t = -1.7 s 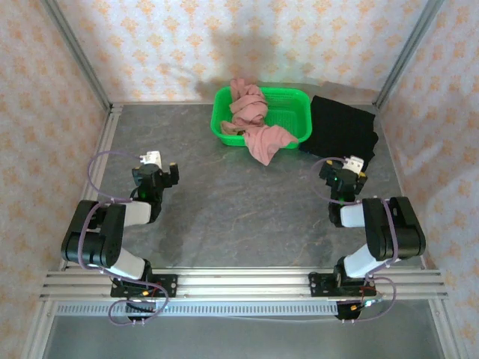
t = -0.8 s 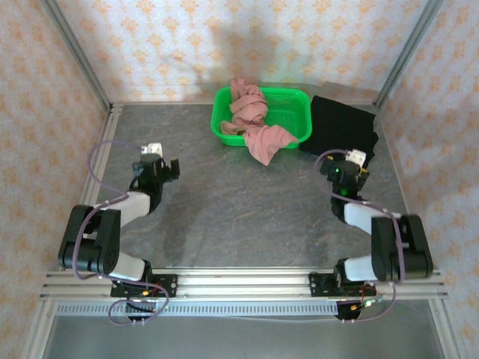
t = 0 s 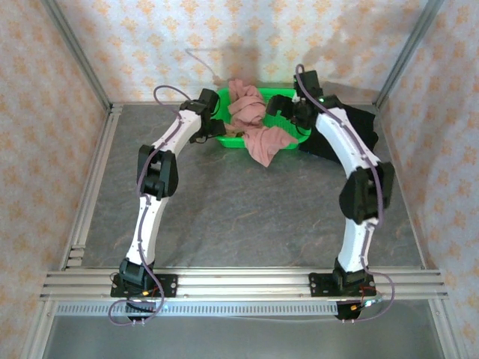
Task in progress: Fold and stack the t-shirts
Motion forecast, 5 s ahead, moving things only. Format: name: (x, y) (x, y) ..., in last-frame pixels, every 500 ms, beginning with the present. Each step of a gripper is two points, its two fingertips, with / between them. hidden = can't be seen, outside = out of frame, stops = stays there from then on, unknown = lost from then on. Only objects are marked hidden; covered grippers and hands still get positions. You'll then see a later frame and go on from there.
pink printed t-shirt: (256, 123) (256, 112) (257, 100) (259, 110) (266, 153) (272, 189) (272, 192) (272, 192) (272, 192) (276, 185) (286, 168)
green plastic basket: (260, 118) (235, 123) (210, 128) (185, 130) (162, 129) (143, 128) stops
robot's left gripper: (197, 138)/(218, 133) (201, 142)/(211, 139) (187, 159)/(192, 156) (142, 171)/(145, 166) (139, 176)/(139, 171) (144, 175)/(150, 151) (175, 148)/(195, 129) (244, 160)/(263, 158) (243, 166)/(259, 166) (248, 172)/(250, 172) (246, 169)/(246, 169)
robot's right gripper: (272, 110)/(295, 120) (265, 133)/(283, 137) (261, 96)/(262, 96) outside (274, 38)/(274, 39) (237, 109)/(257, 120) (303, 165)/(328, 176) (303, 183)/(326, 196) (308, 180)/(327, 194) (308, 180)/(317, 187) (314, 167)/(314, 167)

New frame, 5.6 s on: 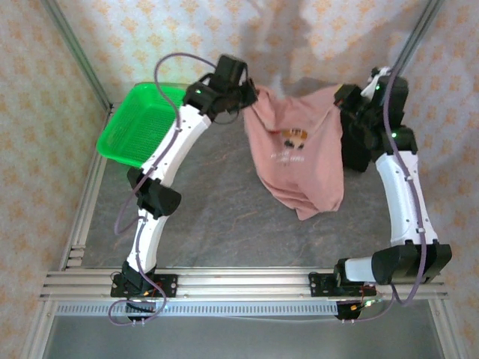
pink printed t-shirt: (298, 147) (278, 131) (239, 175) (236, 178) (235, 179) (235, 179) (235, 179) (235, 179) (235, 179) (235, 179) (234, 175)
robot's left gripper: (251, 97)/(251, 97) (211, 94)/(211, 94) (185, 158)/(185, 158) (167, 158)/(178, 152) (169, 155)/(189, 143) (243, 176)/(257, 176) (250, 187)/(258, 190) (251, 192)/(257, 195) (253, 195)/(253, 195) (245, 167)/(245, 167) (225, 161)/(225, 161)
robot's right gripper: (338, 91)/(339, 91) (339, 99)/(339, 99) (249, 190)/(250, 190) (208, 198)/(213, 200) (245, 163)/(263, 173) (303, 176)/(321, 188) (303, 175)/(320, 187) (303, 175)/(320, 187) (304, 175)/(321, 187) (302, 162)/(315, 174) (306, 163)/(307, 165)

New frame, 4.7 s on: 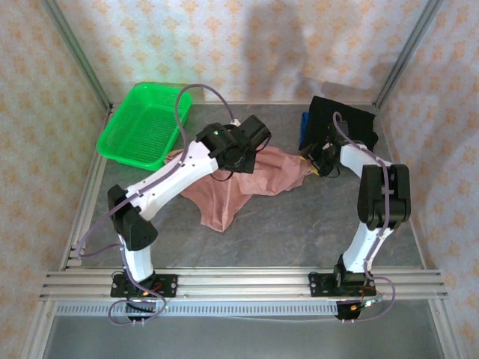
pink printed t-shirt: (236, 178) (233, 173) (251, 135) (251, 177) (247, 190) (246, 191) (246, 191) (244, 188) (246, 194) (248, 198) (249, 198)
robot's left gripper: (239, 162)/(239, 162) (205, 147)/(205, 147) (161, 106)/(161, 106) (150, 155)/(150, 155) (135, 186)/(135, 186) (138, 194)/(138, 194) (142, 193)/(142, 193) (140, 192)/(140, 192) (140, 187)/(140, 187) (155, 195)/(155, 195) (165, 195)/(165, 195)
robot's right gripper: (303, 158)/(312, 168) (308, 158)/(309, 158) (341, 97)/(341, 97) (306, 171)/(306, 171) (271, 192)/(274, 193) (301, 187)/(313, 194) (295, 197)/(301, 202) (310, 182)/(310, 182) (319, 199)/(319, 199) (298, 191)/(307, 197) (303, 213)/(313, 222)

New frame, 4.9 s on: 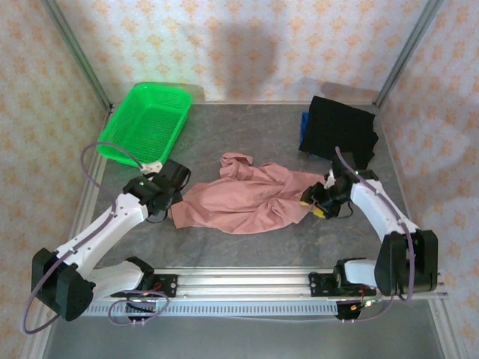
robot's right gripper: (303, 203)/(314, 211) (299, 220)/(305, 228) (297, 212)/(301, 219) (295, 209)/(298, 214) (296, 210)/(297, 211) (294, 213)/(297, 217) (292, 217)/(296, 223) (291, 218)/(295, 224) (293, 218)/(295, 222) (293, 216)/(295, 219) (296, 208)/(296, 208)

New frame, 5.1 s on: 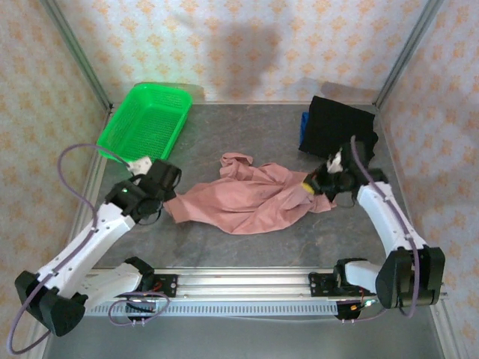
pink printed t-shirt: (249, 197) (249, 142) (249, 112) (260, 112) (249, 89) (250, 129) (253, 170) (246, 189) (244, 195) (243, 198) (245, 195)
robot's left gripper: (156, 189)/(156, 189) (113, 104)/(113, 104) (107, 33)/(107, 33) (140, 26)/(140, 26) outside (149, 102)/(149, 102) (137, 194)/(137, 194) (133, 231)/(133, 231) (124, 245)/(124, 245) (139, 215)/(139, 215) (151, 193)/(151, 193)
robot's right gripper: (303, 185)/(303, 185) (355, 80)/(355, 80) (378, 27)/(378, 27) (366, 27)/(366, 27) (368, 9)/(368, 9) (343, 106)/(343, 107) (330, 205)/(330, 206) (342, 234)/(342, 234) (344, 239)/(345, 239) (343, 228)/(344, 228) (343, 222)/(343, 222)

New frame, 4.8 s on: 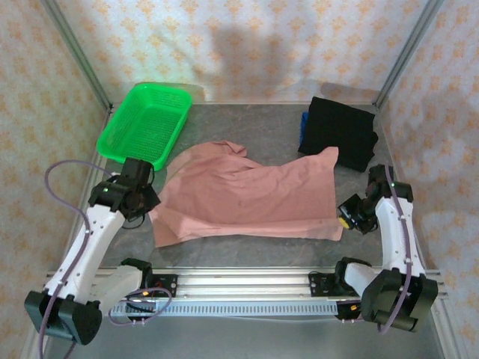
robot's left gripper: (146, 204)/(146, 204) (159, 179)/(159, 179) (167, 168)/(167, 168) (165, 166)/(191, 157) (163, 224)/(177, 215) (162, 219)/(162, 219) (155, 207)/(169, 197) (176, 208)/(184, 202) (186, 192)/(186, 192) (206, 170)/(206, 170) (200, 173)/(219, 168)
robot's right gripper: (343, 222)/(343, 222) (343, 220)/(343, 220) (342, 217)/(343, 217) (338, 192)/(351, 205) (321, 224)/(330, 235) (332, 226)/(332, 226) (321, 198)/(335, 211) (292, 187)/(310, 198) (290, 185)/(308, 196) (288, 189)/(306, 199) (287, 192)/(305, 204)

